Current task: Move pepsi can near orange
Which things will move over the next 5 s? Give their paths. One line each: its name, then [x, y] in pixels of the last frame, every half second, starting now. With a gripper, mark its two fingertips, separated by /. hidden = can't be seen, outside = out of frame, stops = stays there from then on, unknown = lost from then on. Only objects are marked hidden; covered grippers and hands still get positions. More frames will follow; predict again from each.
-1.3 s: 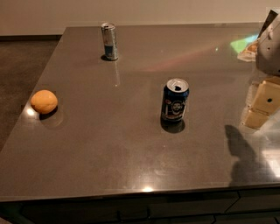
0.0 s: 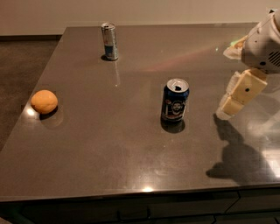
blue pepsi can: [175, 101] [175, 101] [175, 101] [175, 101] [175, 101] [167, 95] [150, 91] [124, 88] [105, 86] [91, 85] [84, 87]
robot gripper: [220, 116]/[224, 53] [203, 121]/[206, 61] [189, 124]/[192, 67] [179, 118]/[185, 71] [172, 108]/[175, 81] [164, 100]/[168, 74] [147, 94]/[152, 68] [120, 91]/[124, 66] [100, 90]/[104, 64] [86, 89]/[90, 64] [80, 90]/[84, 66]

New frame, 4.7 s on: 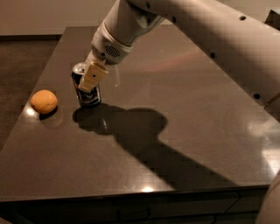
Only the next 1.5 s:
blue pepsi can: [86, 85] [84, 88] [81, 90] [77, 89]
robot gripper: [82, 88]/[85, 64] [79, 91]/[83, 67] [77, 94]/[80, 70] [73, 93]/[76, 69]

